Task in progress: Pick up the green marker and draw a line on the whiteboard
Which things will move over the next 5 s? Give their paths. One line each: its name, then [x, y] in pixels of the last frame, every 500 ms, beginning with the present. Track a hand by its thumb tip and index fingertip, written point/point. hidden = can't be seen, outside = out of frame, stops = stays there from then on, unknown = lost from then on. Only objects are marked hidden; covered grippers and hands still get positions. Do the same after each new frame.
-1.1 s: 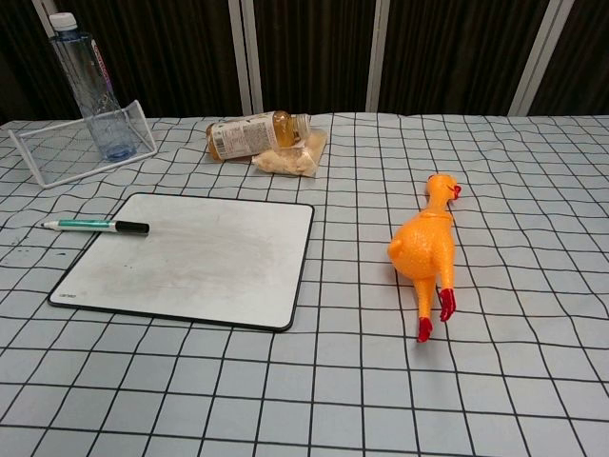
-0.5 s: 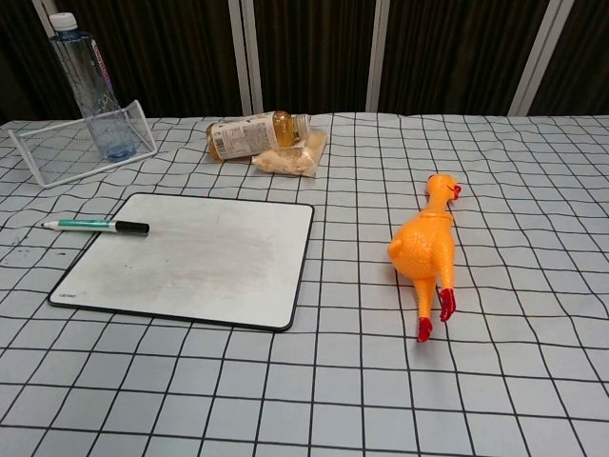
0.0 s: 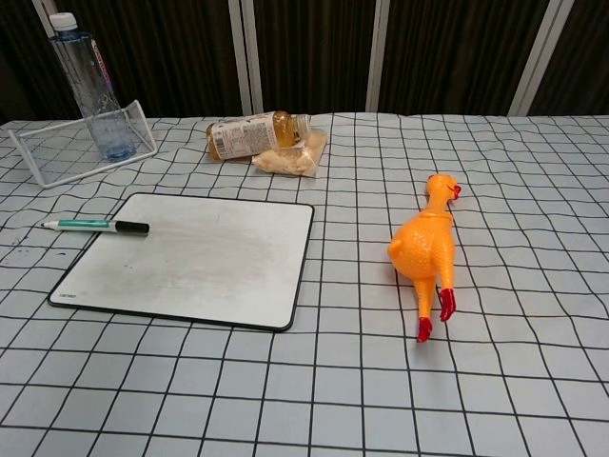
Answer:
green marker with black cap: [97, 227] [97, 227] [97, 227] [97, 227] [98, 225] [110, 212] [157, 168] [212, 154] [234, 175] [234, 187] [240, 196]
left robot hand: outside [22, 221]/[35, 192] [63, 228]/[77, 203] [83, 235]/[93, 216] [96, 234]/[104, 218] [111, 222]/[115, 206] [156, 180]/[155, 163] [213, 166]/[208, 148] [234, 186]/[230, 167] [234, 198]/[232, 181] [240, 207]/[238, 189]

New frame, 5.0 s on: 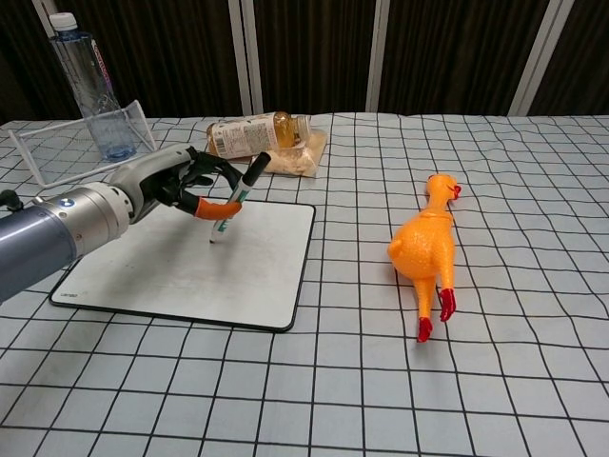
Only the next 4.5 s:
green marker with black cap: [240, 196] [213, 179] [210, 153] [246, 167] [262, 181] [249, 191] [208, 205] [151, 159] [110, 109] [88, 180]
left robot hand: [240, 207]/[238, 189] [214, 187]/[214, 171] [211, 161]/[208, 144] [247, 177]/[243, 160] [263, 192]/[259, 174] [250, 201]/[247, 184] [209, 213]/[207, 195] [154, 170]/[156, 153] [115, 122]/[121, 105] [89, 190]/[94, 173]

